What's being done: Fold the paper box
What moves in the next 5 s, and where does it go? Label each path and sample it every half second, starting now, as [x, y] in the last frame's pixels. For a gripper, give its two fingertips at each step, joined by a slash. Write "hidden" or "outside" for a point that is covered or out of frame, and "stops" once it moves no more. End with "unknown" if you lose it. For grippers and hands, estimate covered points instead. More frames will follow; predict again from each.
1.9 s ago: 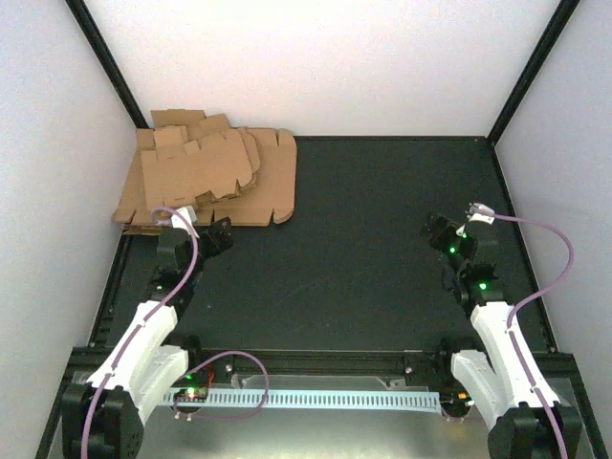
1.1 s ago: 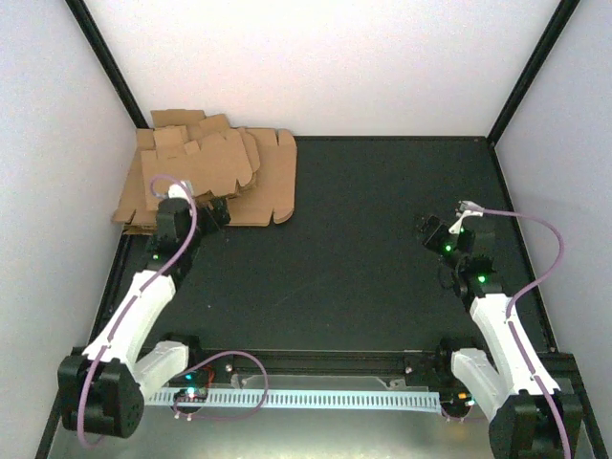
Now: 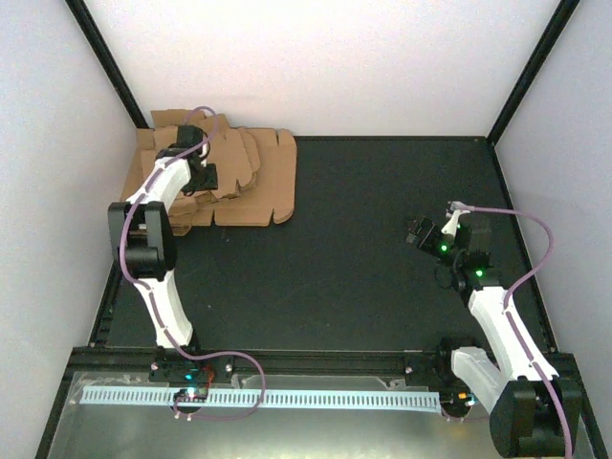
robot's left gripper: [195, 187]/[212, 185] [193, 191]/[209, 193] [198, 195]/[207, 197] [199, 195]/[206, 196] [195, 193]/[205, 195] [194, 191]/[202, 192] [191, 186]/[204, 189] [207, 187]/[219, 194] [205, 191]/[214, 202] [198, 185]/[207, 197] [199, 190]/[207, 201]
robot's right gripper: [404, 219]/[431, 232] [403, 219]/[430, 232] [402, 220]/[429, 234] [402, 220]/[429, 234] [402, 220]/[428, 234] [402, 220]/[428, 234] [402, 220]/[428, 234] [400, 221]/[426, 234] [393, 220]/[418, 231] stops

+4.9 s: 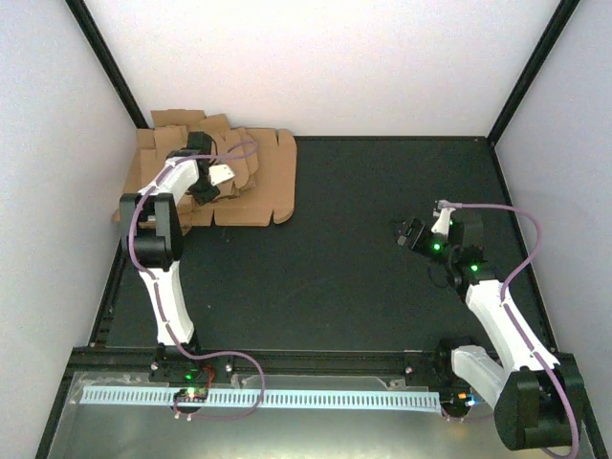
flat brown cardboard box blank: [192, 169] [192, 169] [191, 169] [191, 168] [200, 160] [212, 149] [277, 176] [316, 223] [322, 235] stops
robot's left gripper: [199, 190]/[206, 200] [197, 192]/[203, 200] [195, 189]/[198, 193] [195, 189]/[198, 193] [196, 192]/[197, 192] [199, 173]/[200, 174] [265, 184]/[266, 186] [295, 246]/[310, 266] [244, 220]/[276, 222] [261, 242]/[279, 237] [274, 247]/[278, 246]
robot's right gripper: [391, 222]/[416, 233] [391, 222]/[416, 233] [391, 222]/[416, 233] [391, 222]/[416, 233] [391, 222]/[416, 233] [391, 222]/[416, 233] [394, 219]/[420, 230] [399, 222]/[426, 235] [387, 230]/[413, 243] [374, 235]/[401, 247] [371, 238]/[398, 248]

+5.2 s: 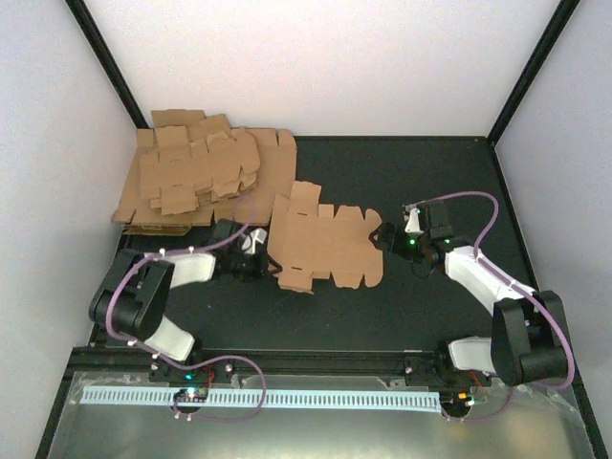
flat brown cardboard box blank: [322, 241] [339, 256] [338, 256] [337, 257] [338, 256] [339, 251] stops
robot's left gripper: [279, 271]/[282, 270] [277, 266]/[296, 258] [273, 238]/[290, 232] [291, 242]/[296, 240] [297, 233]/[298, 233] [299, 231]/[300, 232] [299, 233]/[300, 234] [298, 236]/[299, 237] stops
robot's right gripper: [369, 236]/[397, 246] [361, 240]/[388, 247] [359, 242]/[385, 247] [360, 243]/[387, 248] [360, 239]/[387, 242] [365, 216]/[389, 210] [369, 202]/[373, 201] [355, 201]/[355, 201] [354, 227]/[355, 227] [359, 222]/[360, 222] [361, 193]/[362, 193]

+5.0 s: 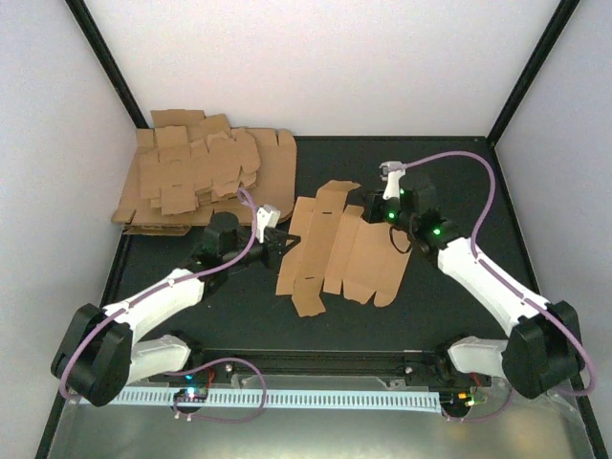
flat brown cardboard box blank: [340, 251] [339, 252] [342, 260] [347, 268] [349, 275] [348, 280] stops
robot's left gripper: [298, 238]/[299, 239] [298, 239]/[299, 240] [300, 242]/[300, 243] [305, 249]/[305, 250] [306, 255]/[306, 255] stops
robot's right gripper: [360, 194]/[360, 194] [355, 222]/[356, 222] [350, 224]/[351, 224] [348, 230]/[349, 230] [354, 249]/[355, 249] [355, 254]/[356, 254] [354, 255]/[355, 255] [337, 219]/[337, 219] [319, 213]/[320, 213] [321, 221]/[321, 221] [324, 224]/[324, 224]

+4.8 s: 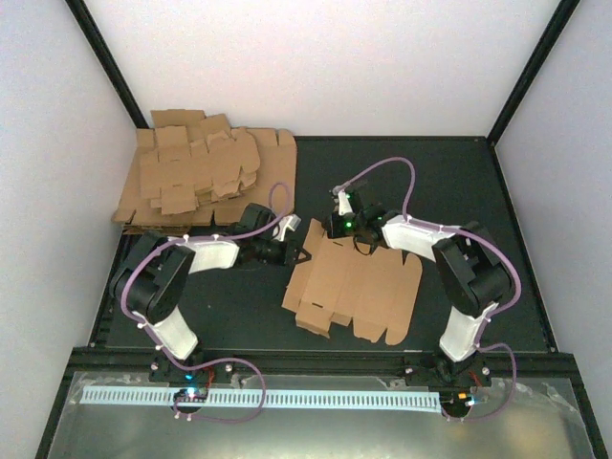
robot's left gripper: [309, 258]/[310, 258] [308, 260]/[309, 260] [310, 260]/[310, 260] [309, 261]/[310, 261] [309, 261]/[310, 261] [306, 265]/[307, 265] [295, 259]/[309, 258] [286, 247]/[302, 247] [281, 253]/[298, 255] [275, 270]/[293, 275] [272, 307]/[290, 307]
robot's right gripper: [323, 225]/[324, 225] [325, 221]/[325, 220] [320, 218]/[320, 218] [323, 229]/[323, 229] [317, 237]/[317, 237] [312, 244]/[313, 244] [315, 248]/[316, 248] [314, 251]/[314, 251] [340, 265]/[346, 263] [343, 291]/[366, 284] [340, 323]/[359, 313]

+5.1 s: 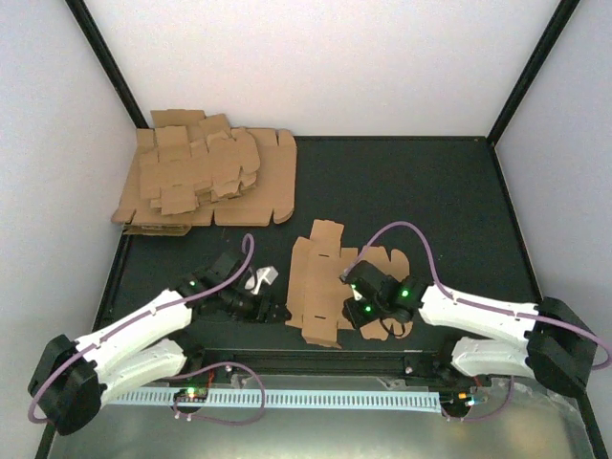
robot's left gripper: [275, 318]/[291, 317] [282, 335]/[292, 333] [291, 331]/[298, 328] [298, 322]/[304, 319] [297, 312]/[305, 307] [295, 306]/[303, 300] [297, 296]/[306, 291] [327, 266]/[337, 266] [333, 283]/[333, 283] [326, 295]/[327, 295] [327, 295]/[328, 295]
robot's right gripper: [344, 314]/[350, 311] [321, 292]/[322, 292] [301, 292]/[301, 292] [301, 294]/[302, 294] [301, 294]/[302, 294] [303, 294]/[303, 294] [313, 286]/[314, 285] [335, 320]/[335, 320] [340, 335]/[340, 334] [341, 326]/[342, 326] [346, 310]/[347, 310]

